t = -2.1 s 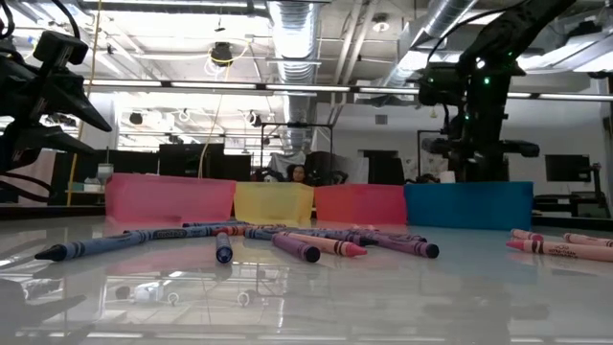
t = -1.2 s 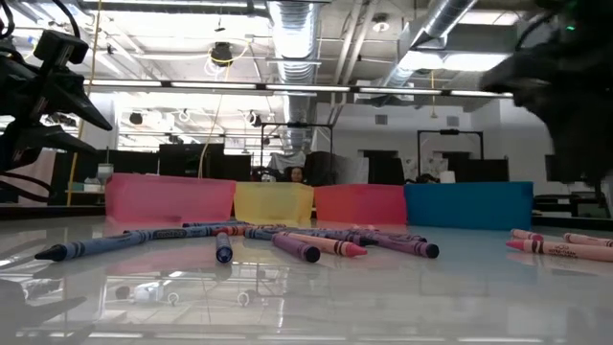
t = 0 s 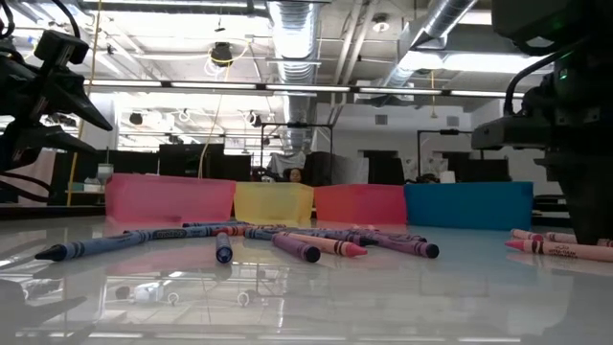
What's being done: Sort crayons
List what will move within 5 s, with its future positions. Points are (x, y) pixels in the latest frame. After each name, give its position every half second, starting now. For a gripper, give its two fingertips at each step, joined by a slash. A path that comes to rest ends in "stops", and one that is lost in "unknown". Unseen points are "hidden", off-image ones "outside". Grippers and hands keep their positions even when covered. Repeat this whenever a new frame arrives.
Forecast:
pink crayon: (581, 240) (508, 170) (431, 134) (467, 153) hidden hidden hidden hidden hidden hidden hidden
pink crayon: (527, 235) (428, 232) (370, 228) (375, 228) (376, 228) (377, 228) (377, 228) (377, 228) (377, 228) (380, 229) (385, 230)
robot's right gripper: (600, 254)/(601, 254) (487, 148)/(487, 148) (421, 134)/(421, 134) (468, 159)/(469, 159) (471, 180)/(479, 180) (426, 159)/(434, 161) (392, 136)/(400, 142) (336, 177)/(345, 182) (349, 204)/(359, 206) (358, 209)/(367, 211) (363, 232)/(373, 233)

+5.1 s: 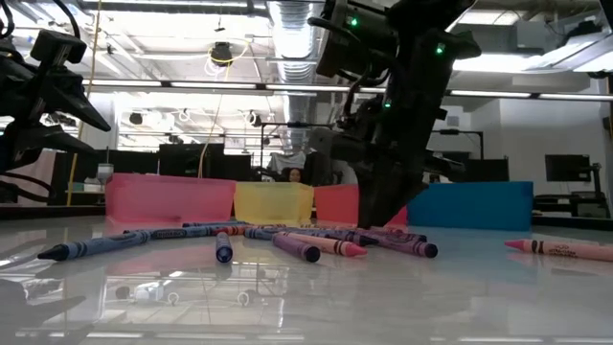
peach crayon: (368, 228) (363, 197) (357, 157) (393, 139) (382, 135) (339, 139) (283, 164) (280, 179) hidden hidden hidden
robot's right gripper: (367, 233)/(375, 234) (365, 229)/(365, 229) (349, 157)/(349, 157) (399, 128)/(399, 128) (387, 134)/(387, 134) (329, 125)/(330, 125) (274, 159)/(275, 159) (277, 174)/(278, 174) (279, 166)/(284, 167) (359, 144)/(365, 144) (383, 184)/(390, 182)

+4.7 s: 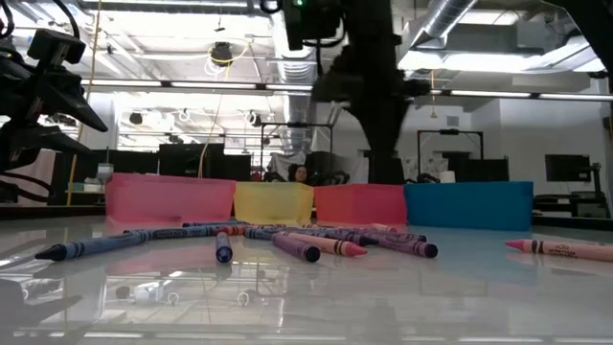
pink crayon: (565, 249) (565, 249) (565, 249) (565, 249) (565, 249) (565, 249) (565, 248) (584, 241) (601, 235) (608, 232) (608, 232)
robot's right gripper: (383, 160)/(389, 158) (383, 198)/(391, 197) (373, 179)/(381, 182) (375, 192)/(383, 194) (384, 238)/(393, 239) (429, 168)/(436, 173) (585, 209)/(589, 212) outside outside outside outside

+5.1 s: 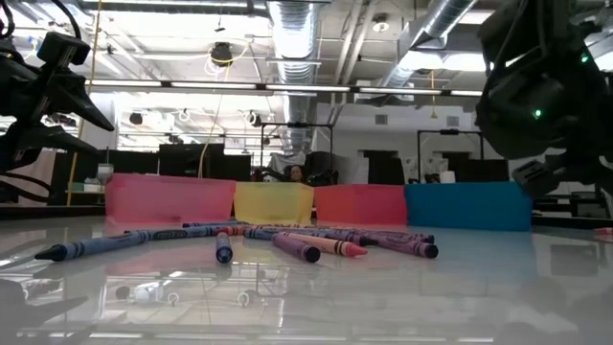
blue plastic bin: (468, 205) (471, 206) (472, 206) (472, 206) (475, 206) (481, 206) stops
robot's right gripper: outside outside (591, 214)/(602, 209) (607, 179)/(608, 177) outside outside outside outside outside outside outside

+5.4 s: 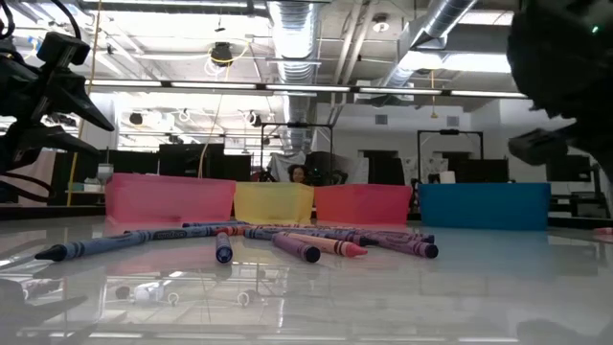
pink crayon: (608, 232) (608, 232) (608, 232) (608, 232) (608, 232) (580, 234) (481, 236) (419, 232) stops
robot's right gripper: outside outside outside outside outside (595, 237)/(595, 237) (506, 206)/(506, 206) (420, 143)/(420, 143) (397, 158)/(397, 158) (404, 188)/(434, 188) (401, 228)/(433, 224)

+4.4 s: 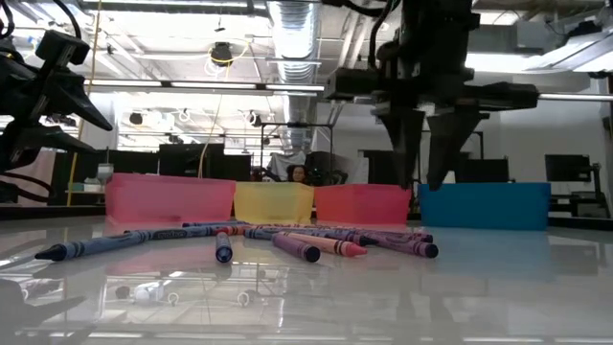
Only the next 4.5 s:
pink crayon: (418, 232) (418, 232) (412, 232) (415, 233) (427, 196) (454, 142) (477, 121) hidden hidden hidden
robot's right gripper: (407, 188)/(430, 189) (398, 214)/(431, 212) (407, 249)/(429, 245) (415, 247)/(420, 246) (425, 202)/(426, 202) (438, 129)/(439, 128) (474, 144)/(475, 144) (476, 185)/(477, 185) (470, 190)/(484, 189) (361, 131)/(371, 141)

